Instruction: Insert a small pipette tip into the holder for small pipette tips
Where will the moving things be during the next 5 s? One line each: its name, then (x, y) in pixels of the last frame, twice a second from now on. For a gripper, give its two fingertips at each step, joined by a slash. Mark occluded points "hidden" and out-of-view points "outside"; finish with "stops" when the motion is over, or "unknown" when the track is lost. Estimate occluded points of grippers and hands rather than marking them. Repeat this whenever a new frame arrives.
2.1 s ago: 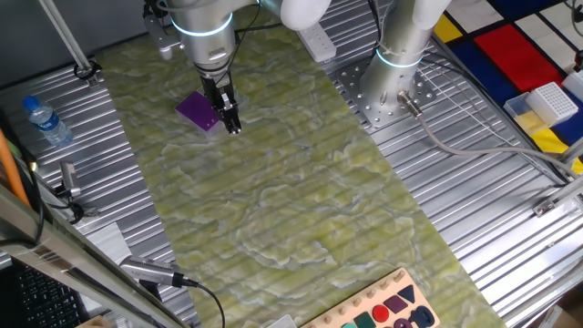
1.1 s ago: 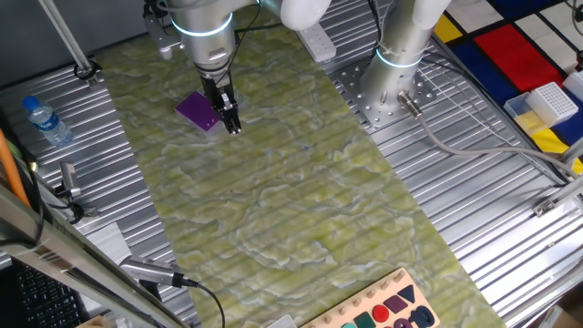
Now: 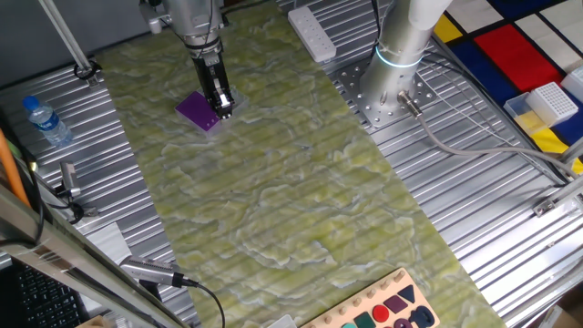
gripper: (227, 125)/(225, 123) (227, 127)/(227, 127) (228, 127)/(228, 127) (228, 128)/(228, 128) (228, 129)/(228, 129) (230, 133)/(230, 133) (230, 135)/(230, 135) (227, 138)/(227, 138) (220, 147)/(220, 147) (216, 158)/(216, 158) (212, 165)/(212, 165)

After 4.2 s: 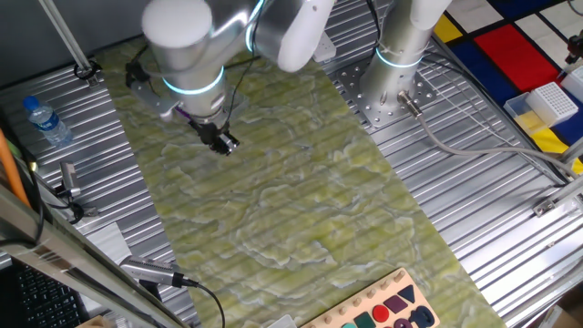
gripper: (220, 151)/(220, 151) (213, 163)/(213, 163) (213, 164)/(213, 164) (213, 164)/(213, 164) (212, 166)/(212, 166) (213, 165)/(213, 165) (212, 166)/(212, 166) (213, 165)/(213, 165) (214, 167)/(214, 167) (216, 178)/(216, 178) (218, 182)/(218, 182)

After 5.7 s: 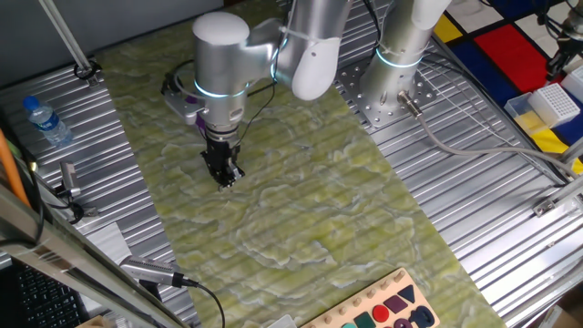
gripper: (222, 189)/(222, 189) (223, 190)/(223, 190) (223, 190)/(223, 190) (224, 191)/(224, 191) (226, 197)/(226, 197) (228, 198)/(226, 197) (230, 200)/(225, 196) stops

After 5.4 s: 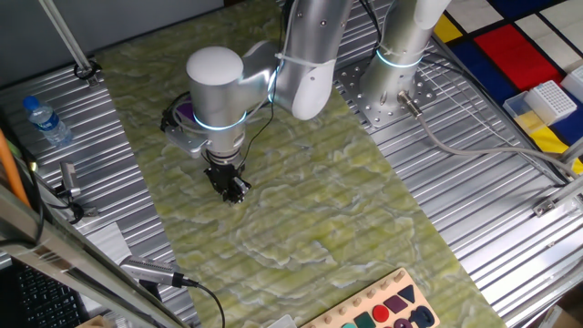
gripper: (233, 203)/(227, 199) (233, 203)/(227, 199) (232, 201)/(228, 198) (230, 200)/(230, 199) (226, 195)/(226, 195) (218, 188)/(217, 188) (215, 184)/(215, 184) (215, 188)/(215, 188) stops

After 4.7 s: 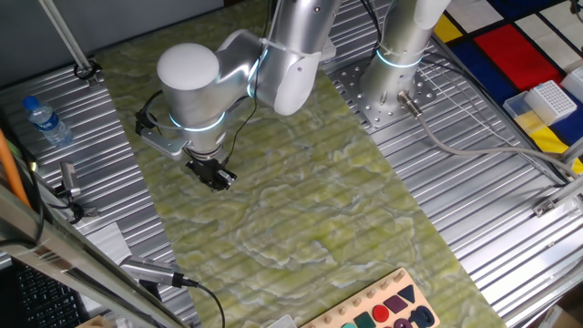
gripper: (215, 189)/(215, 189) (215, 189)/(215, 189) (216, 195)/(216, 194) (217, 200)/(217, 200) (202, 211)/(202, 211) (192, 222)/(192, 222) (181, 230)/(181, 230) stops

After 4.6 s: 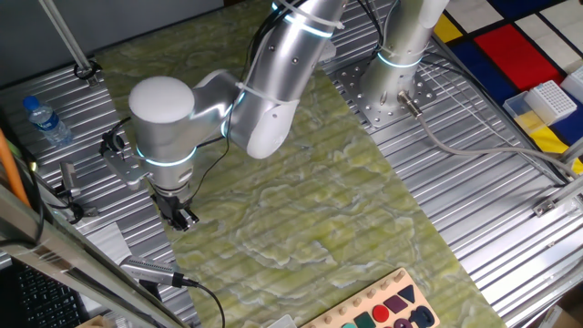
gripper: (177, 227)/(177, 227) (177, 228)/(177, 228) (177, 228)/(177, 228) (171, 236)/(171, 236) (166, 242)/(166, 242) (167, 244)/(167, 244) (167, 245)/(167, 245) (168, 246)/(168, 246) (170, 245)/(170, 245) stops

